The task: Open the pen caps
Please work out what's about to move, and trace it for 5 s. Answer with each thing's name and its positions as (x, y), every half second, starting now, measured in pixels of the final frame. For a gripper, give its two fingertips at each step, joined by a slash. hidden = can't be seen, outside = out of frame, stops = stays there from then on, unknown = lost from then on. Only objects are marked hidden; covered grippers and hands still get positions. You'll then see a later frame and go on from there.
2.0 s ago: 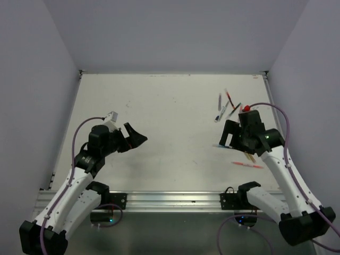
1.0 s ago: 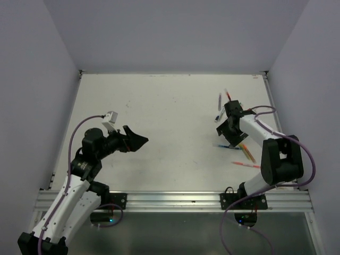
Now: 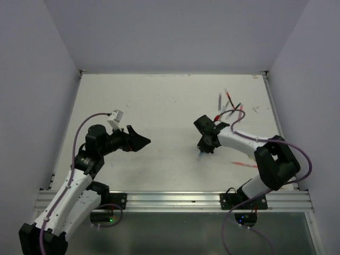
blue pen: (204, 149) (168, 138) (154, 140) (152, 137) (148, 125) (153, 109) (173, 105) (171, 112) stops
clear pen cap: (199, 157) (168, 149) (155, 154) (153, 152) (151, 151) (149, 150) hidden (138, 116) stops
robot's left gripper: (140, 139)/(150, 140) (153, 149)/(157, 150) (153, 148)/(155, 149) (154, 150)/(156, 150) (153, 148)/(153, 148) (146, 144)/(146, 144) (141, 116)/(141, 116) (138, 113)/(138, 113) (137, 118)/(138, 118) (135, 118)/(138, 117) (133, 118)/(139, 117)
robot's right gripper: (202, 150)/(202, 150) (163, 145)/(163, 145) (154, 145)/(154, 145) (151, 142)/(152, 142) (150, 138)/(150, 138) (143, 107)/(143, 107) (173, 110)/(173, 110) (171, 116)/(172, 116) (172, 117)/(173, 117) (171, 117)/(174, 117) (168, 117)/(176, 116)

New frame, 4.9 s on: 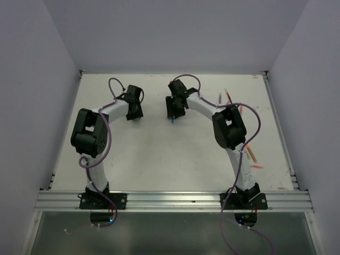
purple pen: (219, 101) (219, 101) (219, 101) (219, 101) (215, 101) (203, 100) (182, 117) (169, 125) (166, 126) (163, 127) (160, 125)
light purple pen cap: (220, 96) hidden (220, 96) hidden hidden hidden (169, 119) (166, 119) (164, 120) (161, 120) (157, 118)
robot's left gripper: (133, 118)/(139, 117) (134, 107)/(142, 105) (150, 114)/(161, 113) (152, 114)/(163, 114) (152, 116)/(163, 115) (153, 116)/(163, 116) (159, 117)/(167, 115) (162, 117)/(168, 115) (166, 116)/(167, 115) (163, 118)/(164, 117) (158, 119)/(159, 118)
robot's right gripper: (168, 117)/(175, 117) (180, 101)/(190, 101) (212, 93)/(219, 94) (214, 100)/(220, 101) (217, 104)/(220, 104) (204, 102)/(205, 102) (175, 125)/(176, 125) (169, 126)/(169, 126) (165, 127)/(167, 126) (163, 128)/(163, 128) (159, 129)/(159, 129)

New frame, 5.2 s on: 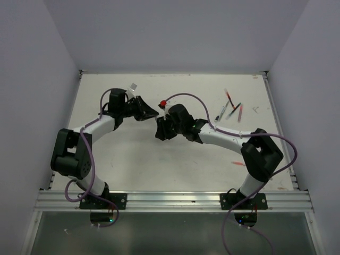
purple pen: (158, 124) (157, 123) (156, 123) (156, 123) hidden hidden hidden hidden (174, 137) stops
light purple pen cap: (156, 117) (154, 115) (153, 115) (152, 113) hidden hidden hidden (137, 140) stops
robot's left gripper: (157, 114)/(158, 113) (155, 111)/(156, 110) (155, 113)/(156, 113) (155, 114)/(156, 113) (148, 113)/(149, 112) (141, 134)/(143, 133) (137, 140)/(139, 139) (136, 141)/(138, 141) (134, 141)/(140, 140) (130, 137)/(139, 135) (133, 126)/(143, 124)
robot's right gripper: (156, 136)/(160, 134) (154, 139)/(161, 136) (152, 129)/(156, 128) (156, 129)/(157, 128) (170, 136)/(171, 136) (176, 139)/(178, 138) (176, 139)/(177, 139) (175, 139)/(177, 138) (173, 138)/(177, 137) (172, 138)/(179, 136) (187, 108)/(197, 108)

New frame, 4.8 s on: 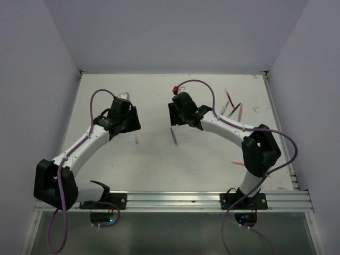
white marker: (220, 114) (220, 114) (220, 114) (220, 114) (220, 114) (212, 114) (196, 116) (170, 121) (164, 121) (162, 121) (160, 119)
blue marker cap: hidden (217, 118) (217, 118) (217, 118) (217, 118) (210, 120) (195, 122) (170, 127) (164, 127) (162, 128) (160, 126)
robot's left gripper: (130, 128)/(140, 126) (139, 127)/(149, 126) (142, 127)/(151, 126) (142, 127)/(152, 126) (142, 128)/(152, 127) (143, 128)/(152, 127) (153, 128)/(161, 128) (158, 129)/(166, 128) (160, 131)/(166, 130) (164, 132)/(164, 132) (162, 130)/(162, 130)
robot's right gripper: (173, 120)/(182, 118) (209, 100)/(217, 101) (211, 108)/(219, 110) (214, 111)/(221, 113) (214, 111)/(221, 113) (218, 111)/(218, 111) (203, 115)/(203, 115) (167, 119)/(168, 119) (163, 120)/(164, 120) (162, 121)/(163, 121) (157, 117)/(157, 117)

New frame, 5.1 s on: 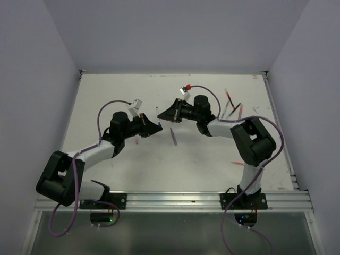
white marker: (159, 118) (168, 115) (178, 112) (181, 112) (179, 114) (178, 114) stops
blue marker cap: (160, 125) hidden hidden hidden hidden (142, 119) (142, 119) hidden hidden hidden hidden
thin grey-green pen: (225, 111) (225, 111) (225, 111) (225, 111) hidden hidden (225, 111) (225, 111) (225, 111) (224, 111) (214, 111)
robot's left gripper: (162, 129)/(162, 129) (150, 132)/(150, 132) (147, 114)/(147, 114) (143, 118)/(144, 118) (141, 119)/(143, 119) (140, 119)/(144, 119) (141, 112)/(147, 111) (151, 118)/(159, 117) (156, 123)/(163, 123) stops
robot's right gripper: (158, 117)/(158, 117) (164, 103)/(165, 103) (182, 111)/(182, 111) (180, 112)/(180, 112) (179, 114)/(179, 114) (178, 114)/(178, 114) (177, 113)/(182, 114) (214, 103)/(220, 105) (219, 106)/(226, 108) (222, 109)/(229, 110) (219, 109)/(219, 109)

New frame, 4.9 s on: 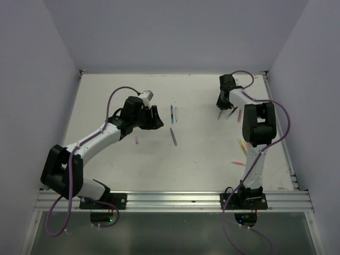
thin grey-green pen: (222, 109) (190, 114) (166, 116) (164, 115) (161, 115) (159, 112) (169, 104) (184, 110) (185, 115) (183, 113) (181, 112)
robot's left gripper: (155, 124)/(163, 124) (161, 124)/(166, 124) (162, 125)/(168, 125) (166, 128)/(167, 128) (162, 129)/(162, 129) (168, 129)/(168, 129) (161, 126)/(161, 126) (157, 113)/(157, 113) (150, 116)/(151, 116) (147, 116)/(148, 116) (144, 116)/(148, 116)
robot's right gripper: (222, 109)/(222, 109) (185, 117)/(185, 117) (165, 116)/(165, 116) (164, 115)/(165, 115) (162, 116)/(162, 116) (156, 105)/(156, 105) (171, 105)/(171, 105) (185, 111)/(185, 111) (185, 115)/(185, 115) (182, 112)/(182, 112) (180, 111)/(181, 111)

